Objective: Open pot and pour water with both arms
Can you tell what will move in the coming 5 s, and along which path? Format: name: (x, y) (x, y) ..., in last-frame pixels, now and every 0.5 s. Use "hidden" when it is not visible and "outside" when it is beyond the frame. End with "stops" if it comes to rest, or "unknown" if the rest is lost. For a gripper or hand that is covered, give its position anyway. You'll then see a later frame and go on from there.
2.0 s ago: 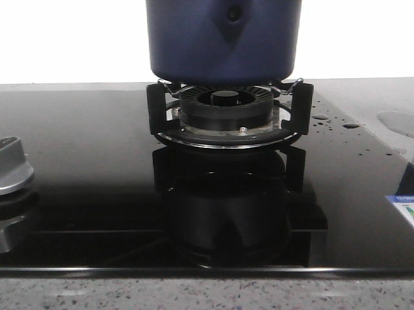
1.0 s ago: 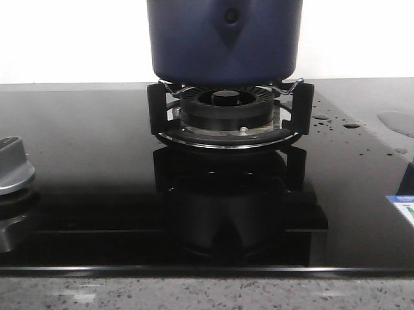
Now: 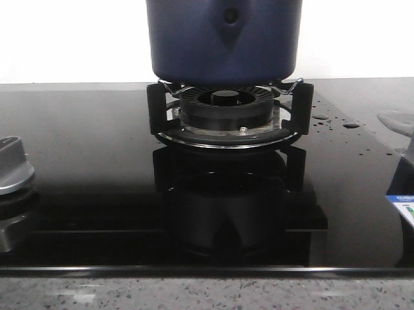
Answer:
light blue cup: hidden hidden (405, 48) (404, 6) hidden hidden hidden hidden hidden hidden hidden

